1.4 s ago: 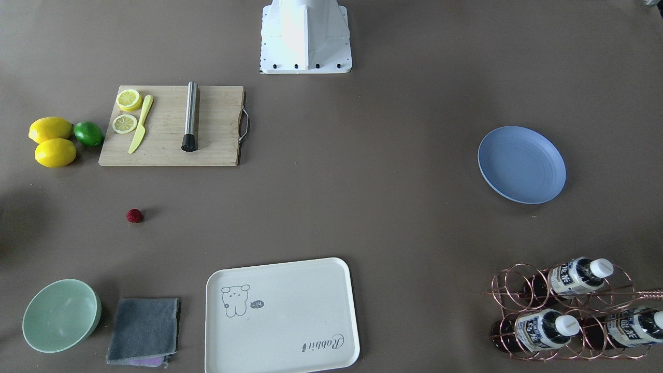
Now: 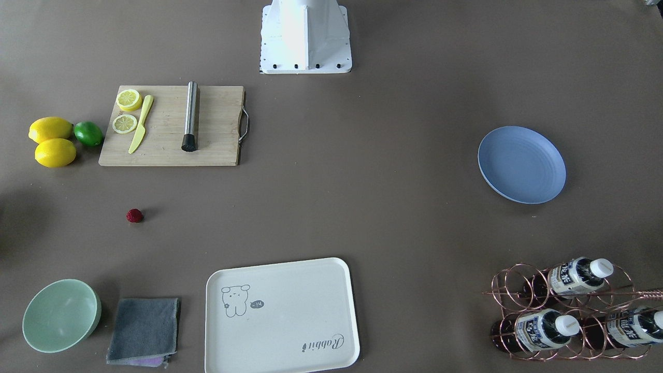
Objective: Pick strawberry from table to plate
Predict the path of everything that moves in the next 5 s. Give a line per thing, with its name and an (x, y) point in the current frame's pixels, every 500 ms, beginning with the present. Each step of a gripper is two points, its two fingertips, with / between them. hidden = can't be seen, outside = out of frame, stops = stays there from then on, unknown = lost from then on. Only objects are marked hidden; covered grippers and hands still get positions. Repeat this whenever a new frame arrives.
blue plate: (522, 165) (522, 165) (522, 165) (522, 165) (522, 165) (522, 165) (522, 165) (522, 165) (522, 165) (519, 167) (500, 170)
robot's left gripper: outside outside outside (660, 151)/(621, 146) (616, 171)/(585, 166) (589, 178)/(565, 174) (576, 178)/(557, 175) (574, 180)/(557, 177) (569, 179)/(557, 176) (563, 177)/(552, 175) (551, 174)/(549, 174)

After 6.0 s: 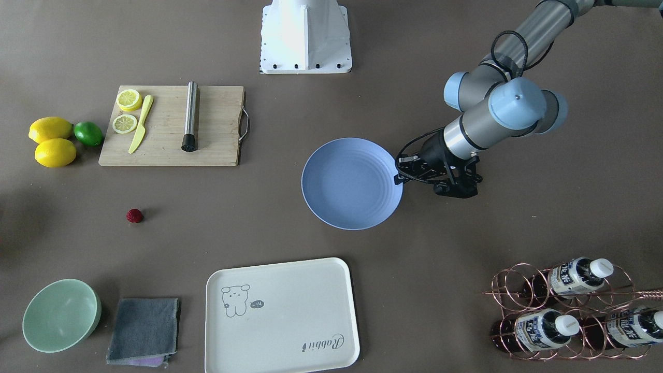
blue plate: (352, 183) (325, 183) (315, 183) stops
red strawberry: (135, 216) (135, 216) (135, 216) (135, 216) (135, 216) (135, 216) (135, 216) (136, 216) (139, 216) (183, 213) (222, 201)
robot's left gripper: (399, 182)/(398, 182) (363, 181)/(362, 181) (359, 181)/(357, 180) (375, 180)/(347, 177) (417, 176)/(389, 174) (452, 177)/(423, 173) (453, 177)/(425, 173) (453, 177)/(424, 173) (453, 177)/(424, 174) (459, 177)/(432, 174) (498, 179)/(471, 176)
robot's right gripper: outside outside outside outside (119, 186)/(75, 194) (159, 203)/(121, 209) (154, 211)/(119, 216) (152, 215)/(122, 219) (149, 216)/(136, 217) (188, 216)/(175, 218) (258, 184)/(245, 186)

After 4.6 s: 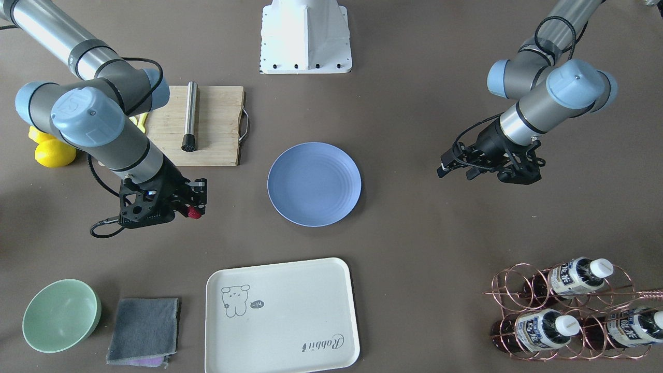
red strawberry: (194, 212) (229, 198) (265, 184) (301, 170) (306, 172) (310, 176) stops
robot's left gripper: (466, 177)/(438, 174) (506, 181)/(480, 177) (537, 184)/(510, 178) (556, 182)/(529, 176) (557, 182)/(530, 176) (558, 181)/(530, 176) (558, 181)/(530, 176) (559, 179)/(531, 174) (571, 179)/(544, 175) (649, 181)/(616, 175) outside
robot's right gripper: (203, 212)/(190, 214) (273, 175)/(261, 177) (309, 158)/(297, 160) (312, 169)/(300, 170) (312, 172)/(300, 174) (319, 176)/(307, 178) (319, 178)/(306, 180) (328, 175)/(296, 179) (290, 189)/(252, 195) (141, 208)/(96, 219) outside

